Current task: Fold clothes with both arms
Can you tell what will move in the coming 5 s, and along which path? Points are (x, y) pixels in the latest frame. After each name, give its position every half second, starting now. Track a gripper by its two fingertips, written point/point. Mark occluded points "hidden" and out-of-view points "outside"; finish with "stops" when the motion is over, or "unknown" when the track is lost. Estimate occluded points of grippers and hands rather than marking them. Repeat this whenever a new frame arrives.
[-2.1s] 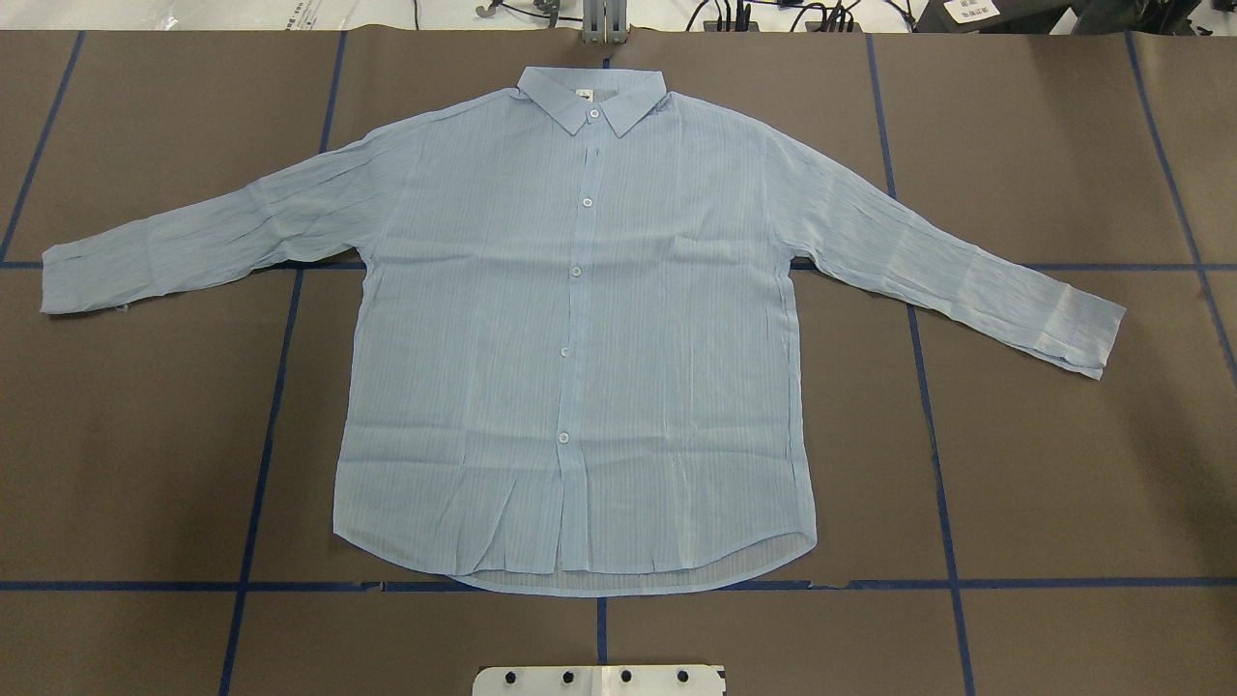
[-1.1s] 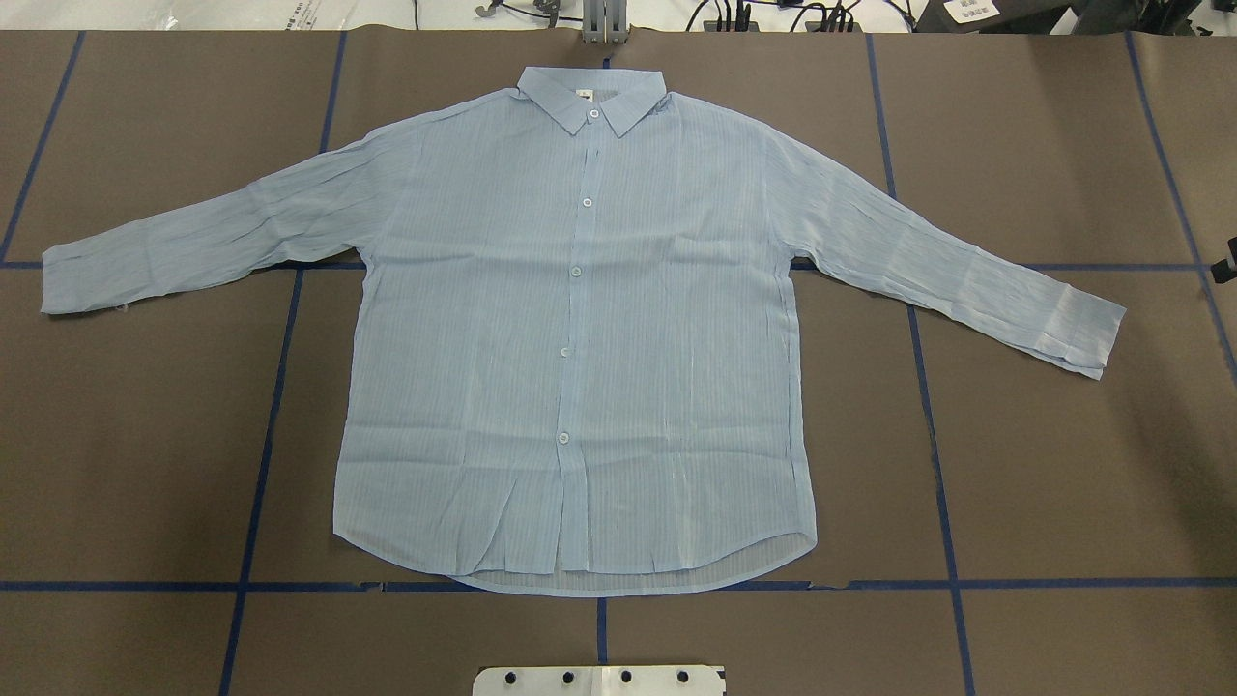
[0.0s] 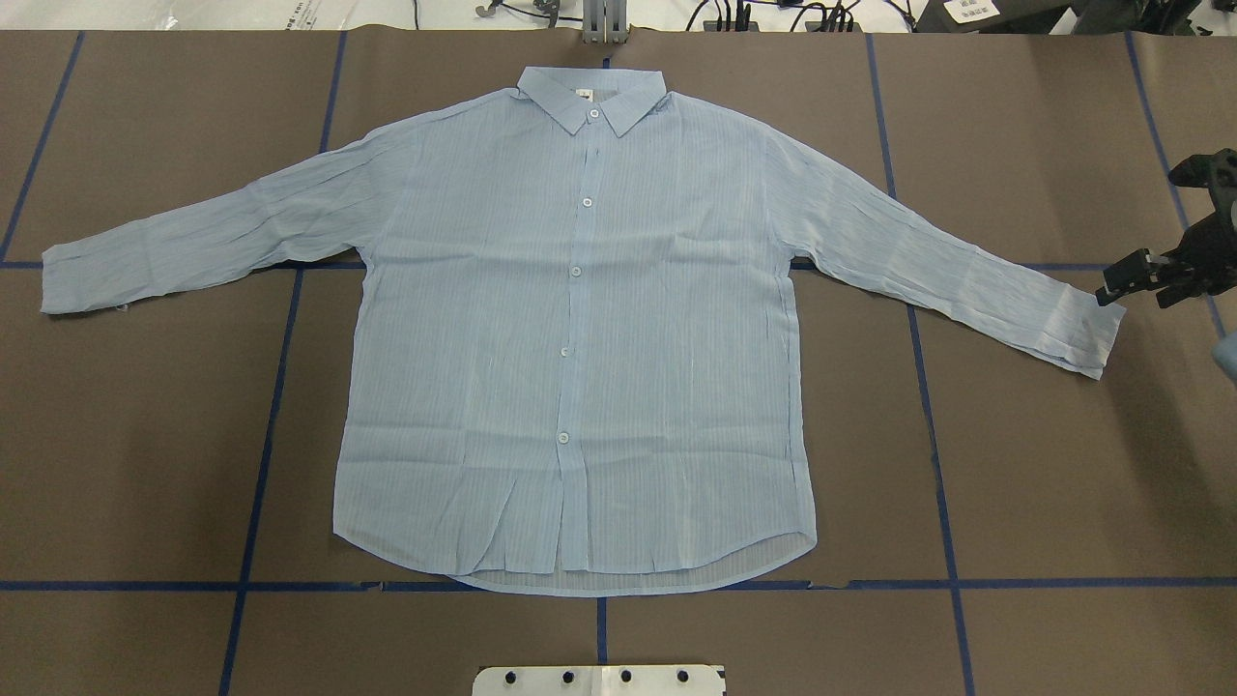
light blue button-up shirt: (580, 325) (580, 325) (580, 325) (580, 325) (580, 325) (580, 325) (580, 325) (577, 325) (568, 325) (554, 325) (544, 325)
robot's right gripper: (1101, 301)/(1158, 302) (1105, 310)/(1156, 312) (1105, 313)/(1151, 314) (1098, 311)/(1143, 312) (1096, 314)/(1140, 315) (1105, 318)/(1131, 319) (1115, 317)/(1115, 317) (1075, 295)/(1075, 295) (887, 268)/(887, 268) (688, 200)/(688, 200) (558, 167)/(558, 167)

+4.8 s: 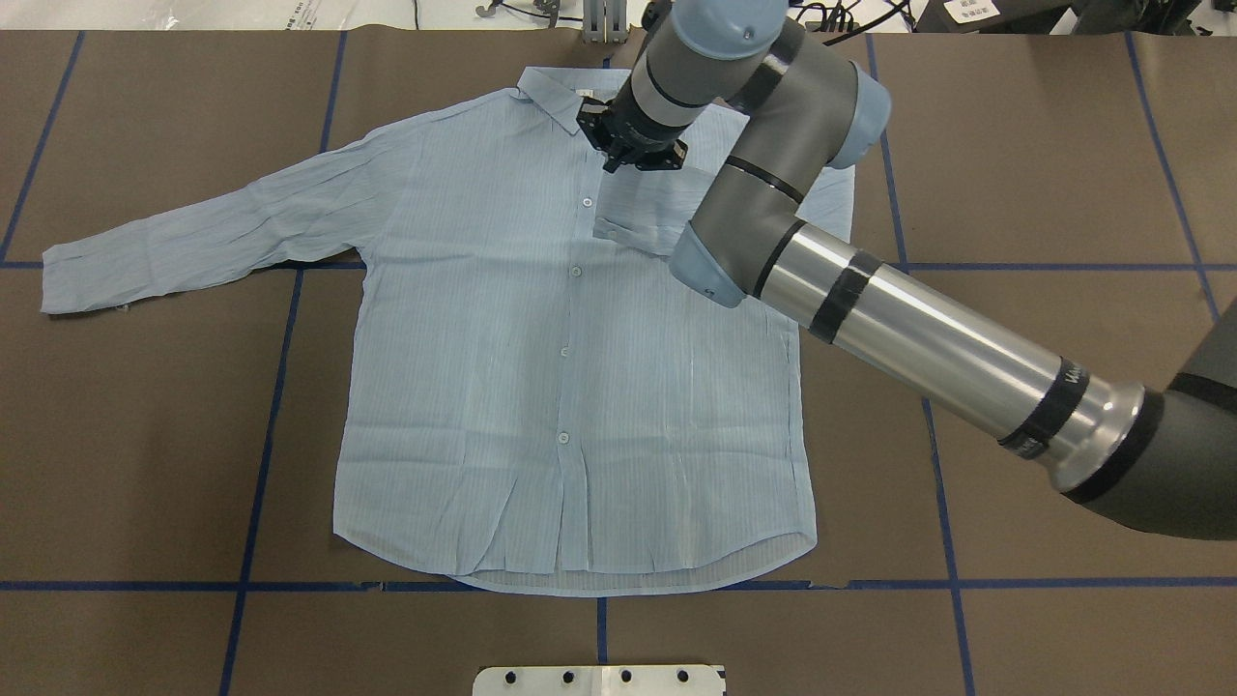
robot's left gripper: outside outside outside outside/(41, 168) (57, 219)/(121, 216) (23, 268)/(85, 261) (8, 301)/(69, 281) (24, 313)/(79, 293) (31, 319)/(75, 303) (58, 311)/(60, 310) (125, 240)/(126, 240)
robot's right gripper: (609, 168)/(609, 168) (522, 171)/(522, 171) (487, 182)/(507, 193) (444, 169)/(506, 207) (468, 160)/(538, 204) (549, 167)/(616, 211) (573, 177)/(640, 221) (578, 180)/(645, 224) (578, 181)/(645, 225) (578, 181)/(646, 225) (594, 185)/(661, 229)

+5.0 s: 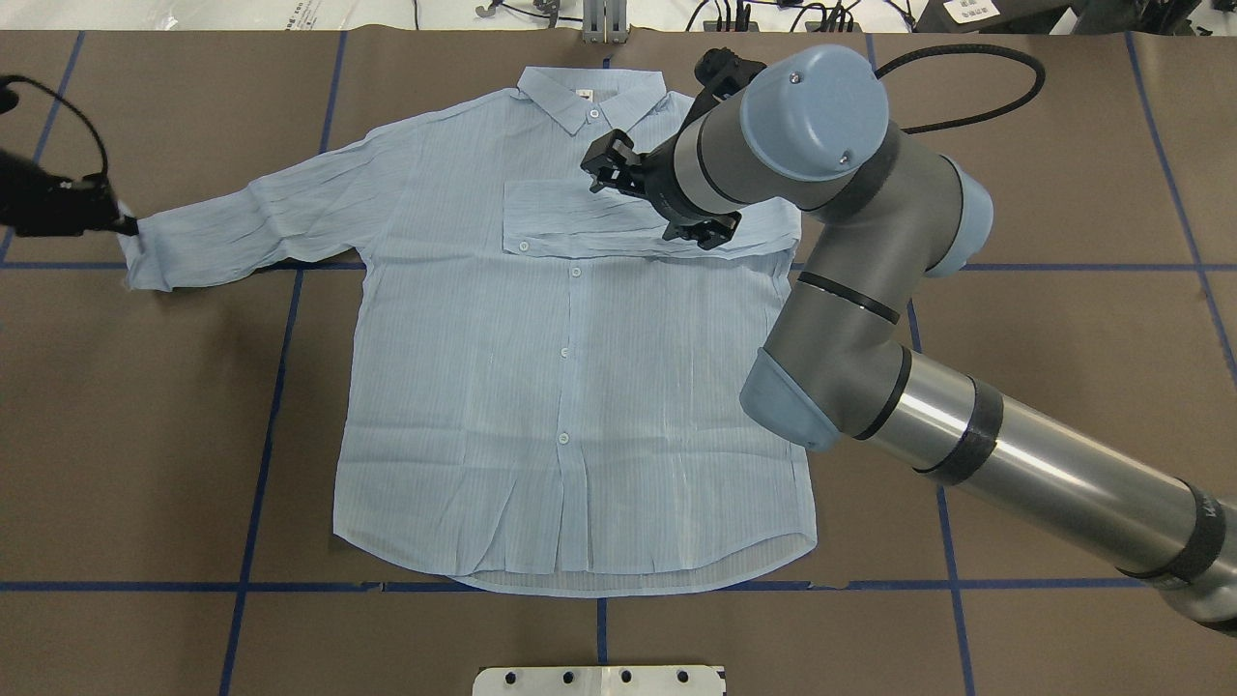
light blue button-up shirt: (549, 327) (563, 334) (578, 341) stops
robot's left gripper: (139, 227)/(139, 227) (364, 137)/(364, 137) (633, 157)/(633, 157) (713, 203)/(733, 190) (680, 222)/(746, 175) (545, 268)/(618, 230) (478, 271)/(552, 242) (470, 271)/(544, 243) (471, 272)/(544, 243) (470, 272)/(543, 243) (458, 286)/(530, 254)
robot's right gripper: (599, 184)/(665, 228) (707, 172)/(774, 209) (874, 158)/(942, 186) (935, 164)/(1004, 188) (914, 176)/(981, 203) (802, 290)/(865, 330) (753, 450)/(812, 495) (762, 514)/(819, 559) (780, 525)/(833, 565) (795, 536)/(817, 553) (798, 534)/(798, 534)

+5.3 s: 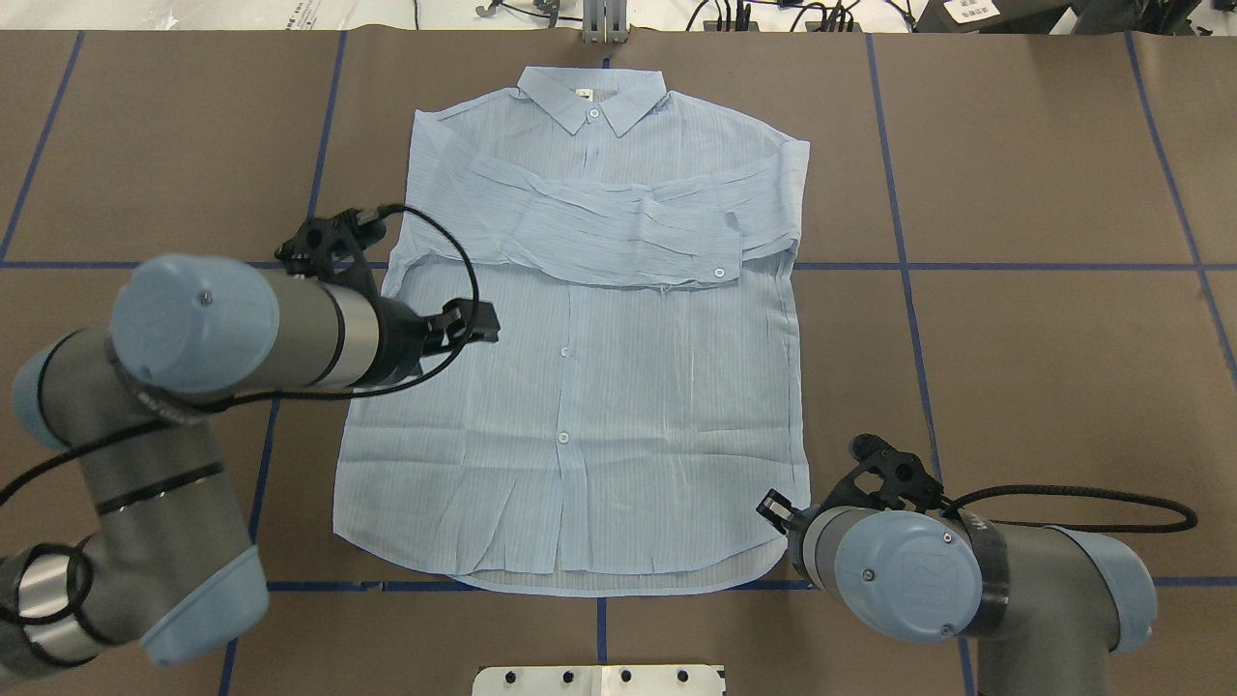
light blue button-up shirt: (586, 344) (586, 344) (586, 344) (586, 344) (586, 344) (586, 344) (586, 344) (588, 344) (592, 352) (594, 370) (595, 379)
robot's left gripper: (422, 361)/(492, 331) (305, 467)/(376, 445) (292, 506)/(358, 487) (305, 521)/(363, 503) (313, 525)/(361, 511) (321, 529)/(358, 518) (333, 531)/(349, 526) (348, 532)/(348, 532) (355, 546)/(355, 545) (357, 584)/(358, 584) (366, 572)/(367, 572)
robot's right gripper: (795, 533)/(796, 533) (794, 537)/(794, 537) (793, 539)/(793, 539) (794, 539)/(794, 539) (793, 539)/(794, 539) (794, 540)/(794, 540) (793, 539)/(793, 539) (793, 533)/(794, 533) (804, 541)/(805, 541) (812, 568)/(812, 569) (814, 544)/(814, 545)

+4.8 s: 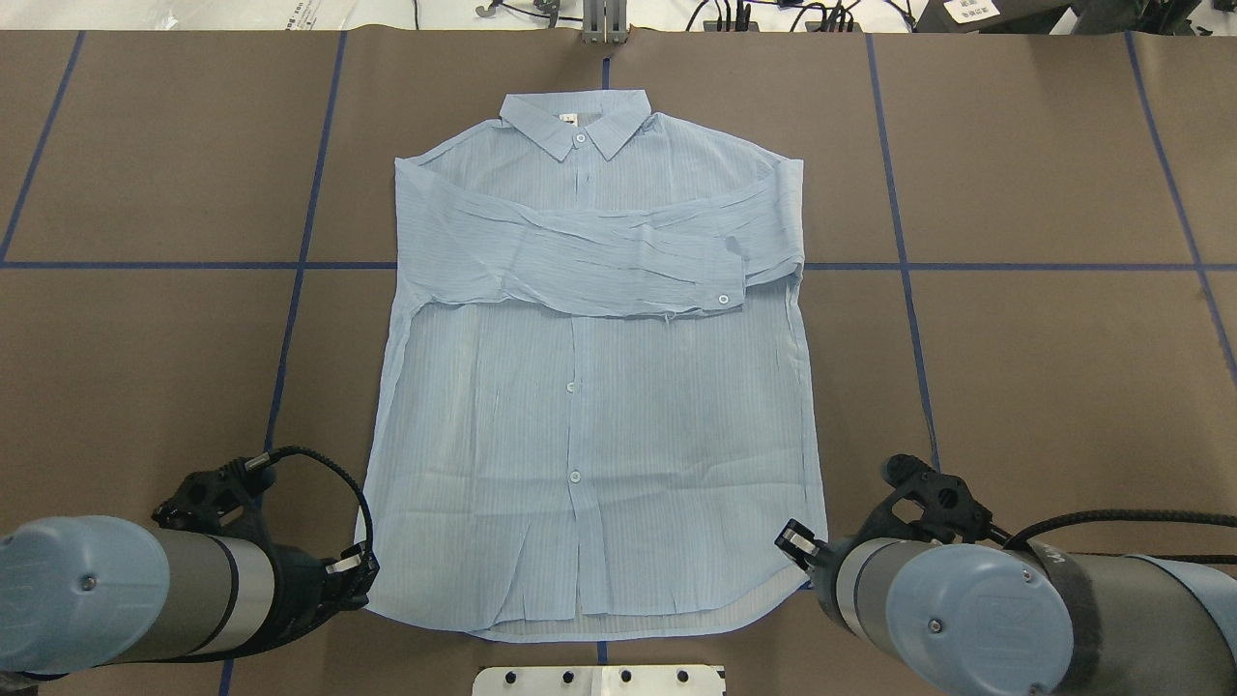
light blue button-up shirt: (595, 381) (593, 359) (589, 317) (587, 280) (586, 243) (588, 234) stops
robot's left gripper: (361, 593)/(361, 593) (359, 498)/(359, 498) (325, 350)/(326, 350) (324, 236)/(325, 236) (341, 161)/(341, 161) (373, 143)/(374, 143) (381, 146)/(381, 145) (397, 148)/(397, 148) (407, 143)/(408, 143) (409, 150)/(410, 149) (407, 147)/(420, 139)
robot's right gripper: (814, 566)/(815, 566) (807, 496)/(807, 496) (820, 376)/(820, 376) (830, 271)/(830, 271) (817, 198)/(818, 198) (814, 161)/(814, 162) (805, 163)/(806, 163) (805, 164)/(806, 164) (809, 158)/(810, 158) (806, 157)/(809, 159) (775, 147)/(815, 178)

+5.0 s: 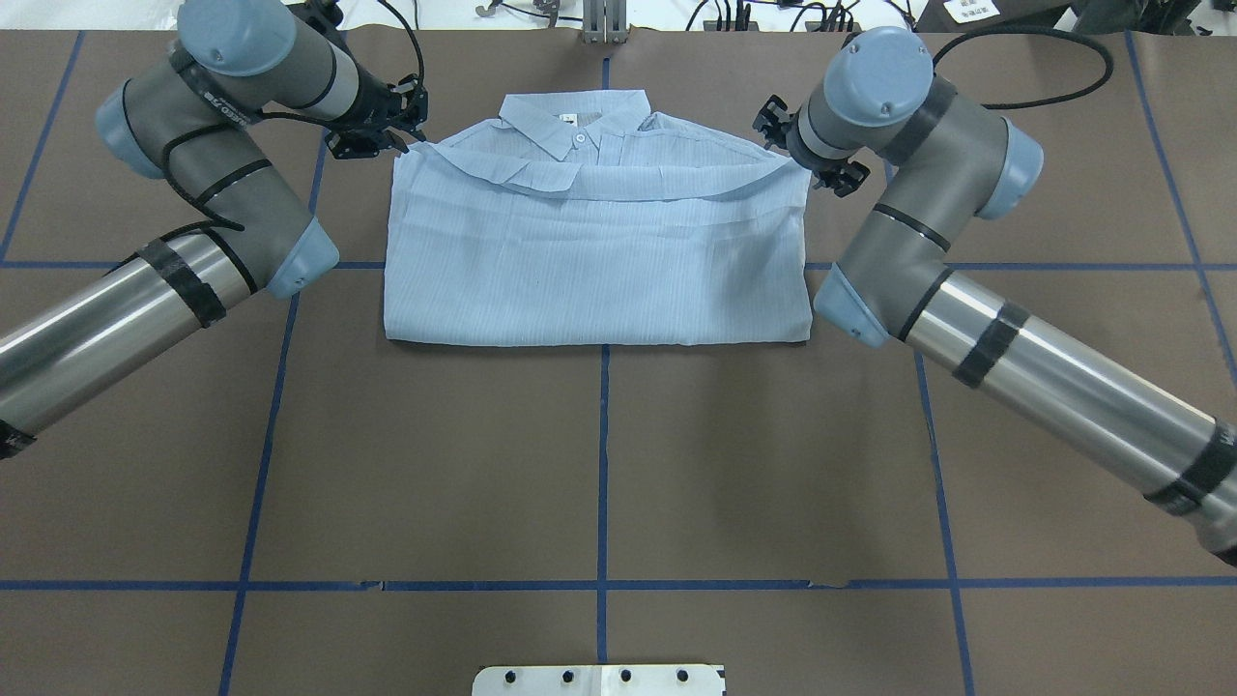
light blue button-up shirt: (597, 232) (597, 232) (601, 236) (614, 249) (626, 262) (664, 333) (725, 458) (735, 478) stops
robot's left gripper: (407, 147)/(420, 138) (361, 136)/(386, 117) (334, 137)/(358, 118) (329, 139)/(354, 120) (334, 139)/(357, 122) (375, 163)/(399, 143) (404, 240)/(431, 217) (456, 353)/(495, 321) (464, 417)/(505, 383) (478, 448)/(517, 418) (484, 429)/(509, 409)
robot's right gripper: (774, 152)/(815, 185) (778, 246)/(831, 290) (775, 289)/(826, 331) (779, 305)/(810, 331) (806, 334)/(807, 335) (848, 479)/(848, 480) outside (819, 629)/(876, 677) (778, 395)/(834, 463) (788, 352)/(840, 419) (791, 346)/(842, 413)

